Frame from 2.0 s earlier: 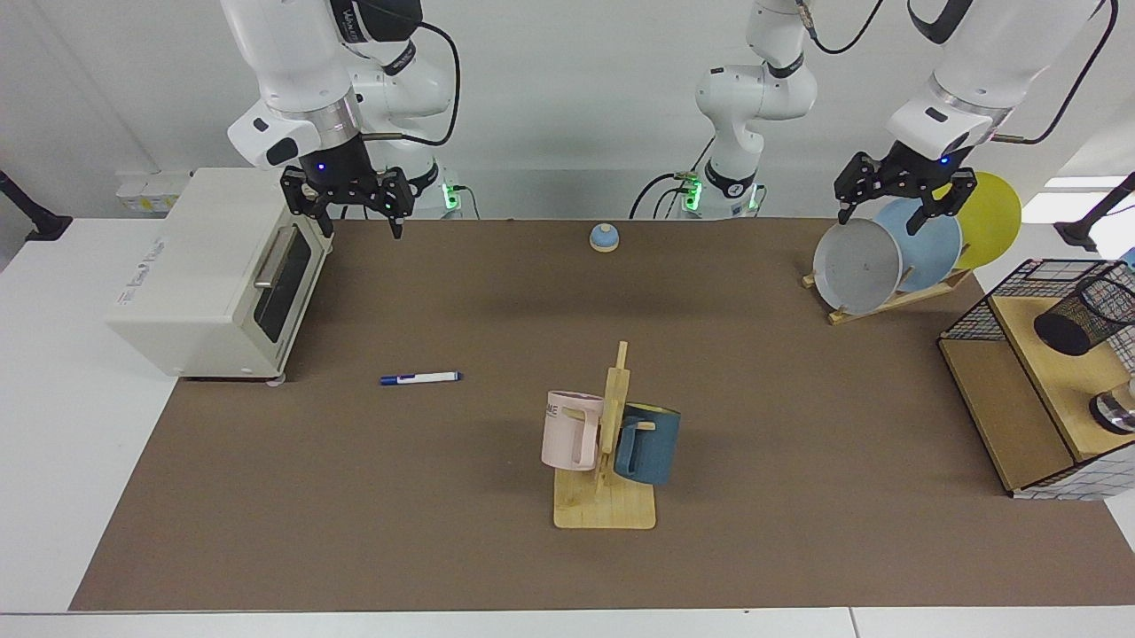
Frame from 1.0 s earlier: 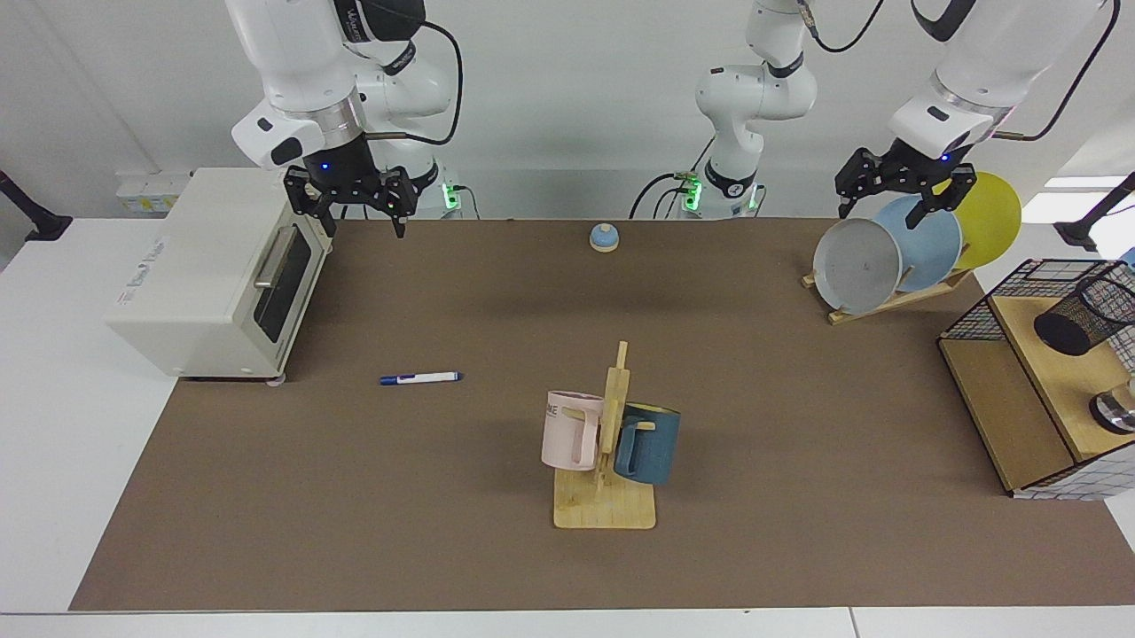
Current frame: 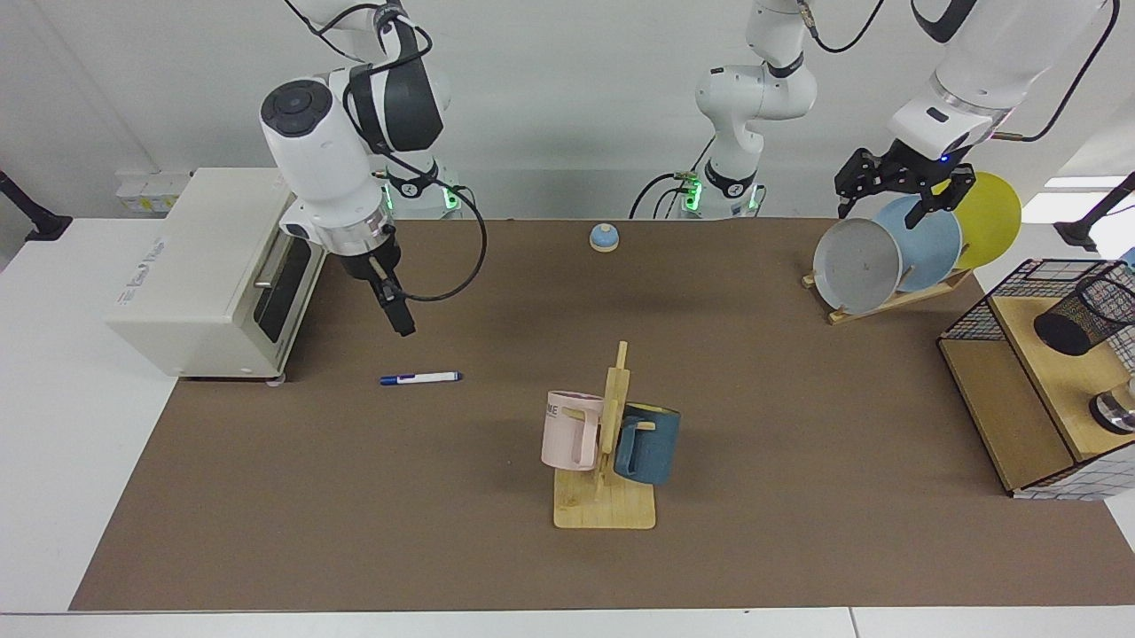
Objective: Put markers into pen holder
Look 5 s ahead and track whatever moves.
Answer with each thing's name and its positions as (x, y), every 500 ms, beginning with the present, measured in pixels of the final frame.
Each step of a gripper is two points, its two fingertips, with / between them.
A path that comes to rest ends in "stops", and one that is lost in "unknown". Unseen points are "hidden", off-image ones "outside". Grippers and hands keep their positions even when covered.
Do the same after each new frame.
blue and white marker: (420, 378) (420, 378) (420, 378) (420, 378) (420, 378) (421, 381) (423, 383) (425, 371) (426, 313) (478, 236) (562, 200)
left gripper: (394, 319)/(406, 337) (385, 364)/(391, 382) (397, 378)/(399, 397) (403, 385)/(403, 408) (404, 385)/(404, 403) (402, 386)/(403, 396) (404, 386)/(405, 393) (409, 374)/(411, 381) (410, 315)/(412, 322) (464, 240)/(466, 247) (549, 204)/(550, 211)
right gripper: (842, 218)/(912, 227) (842, 218)/(912, 227) (841, 216)/(910, 227) (839, 214)/(906, 225) (836, 213)/(904, 224) (834, 213)/(902, 223) (834, 213)/(901, 223) (834, 213)/(901, 223) (832, 212)/(899, 223) (818, 210)/(885, 226) (781, 204)/(841, 234)

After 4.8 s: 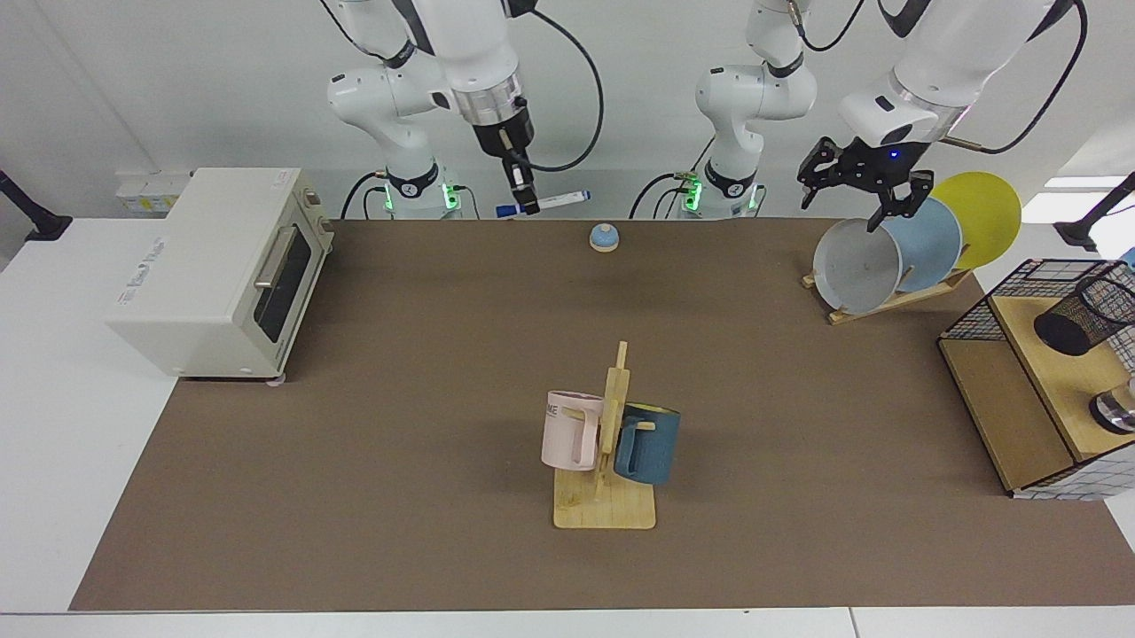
blue and white marker: (543, 204) (590, 195) (607, 200) (628, 217) (632, 223) (631, 223) (631, 223) (632, 224) (653, 234) (686, 249) (743, 268)
left gripper: (528, 207)/(530, 214) (577, 199)/(579, 206) (593, 204)/(595, 211) (615, 221)/(617, 228) (619, 227)/(621, 234) (619, 227)/(621, 234) (619, 227)/(621, 234) (621, 227)/(623, 235) (612, 234)/(616, 245) (580, 248)/(589, 265) (470, 251)/(510, 280)
right gripper: (803, 207)/(871, 230) (749, 199)/(800, 239) (702, 200)/(731, 242) (671, 204)/(686, 239) (646, 211)/(661, 245) (637, 215)/(650, 244) (635, 221)/(642, 237) (636, 223)/(641, 234) (657, 231)/(662, 241) (692, 245)/(697, 253) (750, 261)/(757, 269)

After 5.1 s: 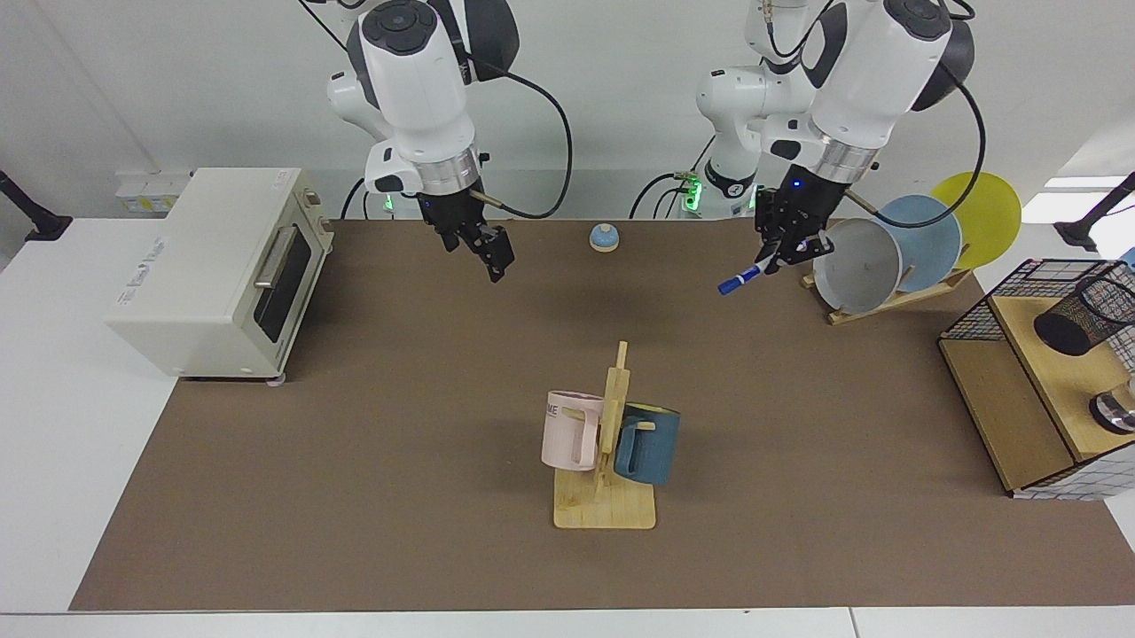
blue and white marker: (754, 271) (842, 264) (937, 245) (1029, 232) (1108, 220) hidden hidden hidden hidden hidden (1133, 280)
left gripper: (450, 250)/(497, 282) (412, 217)/(472, 232) (384, 201)/(451, 203) (340, 211)/(408, 211) (358, 211)/(425, 211) (349, 214)/(417, 215) (342, 217)/(411, 219) stops
right gripper: (761, 264)/(768, 271) (851, 254)/(860, 261) (944, 233)/(955, 239) (1041, 220)/(1052, 225) (1119, 208)/(1130, 213) outside outside outside outside outside outside

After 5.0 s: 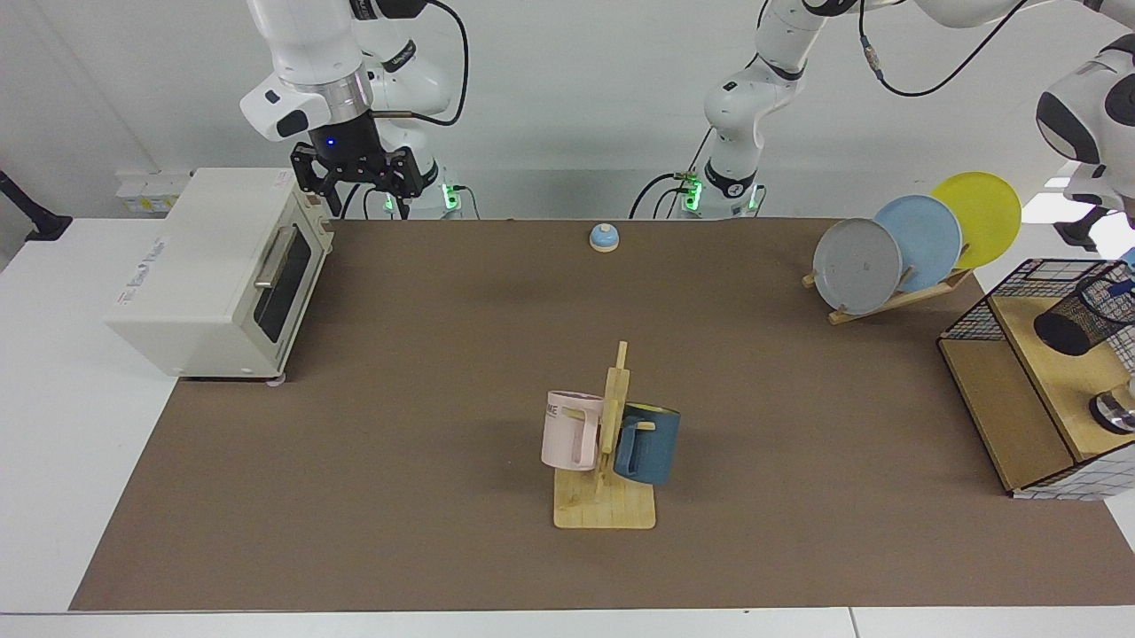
blue and white marker: (1133, 280) (1124, 287) (1113, 293) (1103, 300) (1096, 305) stops
right gripper: outside outside (1124, 284)/(1133, 289) (1114, 293)/(1123, 298) (1108, 297)/(1117, 302) (1103, 296)/(1117, 306) (1092, 289)/(1126, 314) (1103, 278)/(1133, 303) (1113, 237)/(1133, 257) (1096, 211)/(1122, 229) (992, 222)/(1052, 244)

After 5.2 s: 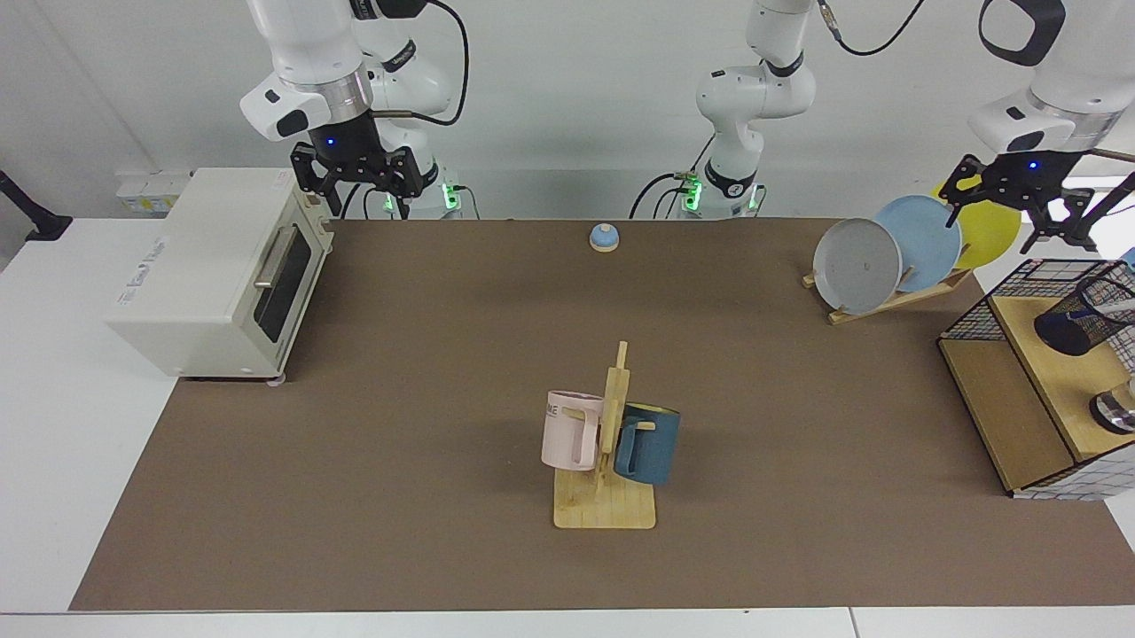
right gripper: (949, 227)/(1023, 252) (881, 230)/(954, 244) (855, 212)/(926, 225) (869, 206)/(939, 216) (874, 208)/(945, 218) (874, 209)/(948, 220) (874, 207)/(948, 217) (874, 205)/(947, 216) (870, 200)/(941, 209) stops

